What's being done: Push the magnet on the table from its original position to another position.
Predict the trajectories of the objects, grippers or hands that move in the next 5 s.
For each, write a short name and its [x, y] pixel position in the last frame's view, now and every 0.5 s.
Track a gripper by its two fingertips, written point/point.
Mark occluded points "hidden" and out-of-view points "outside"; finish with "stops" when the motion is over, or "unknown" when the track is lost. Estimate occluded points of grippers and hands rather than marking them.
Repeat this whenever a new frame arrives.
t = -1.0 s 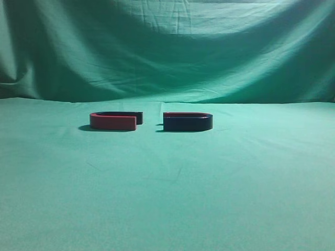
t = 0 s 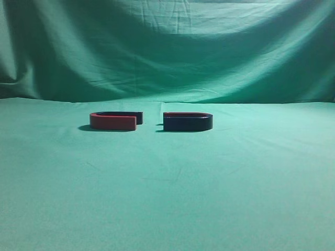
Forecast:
red and blue horseshoe magnet: [188, 121] [188, 121] [188, 121] [188, 121] [188, 121] [188, 121] [180, 121] [169, 121] [165, 121] stops
robot's right gripper: outside outside outside outside [280, 36]/[280, 36] [234, 100]/[234, 100] [219, 125]/[219, 125] [199, 123]/[199, 123] [194, 89]/[194, 89] outside outside

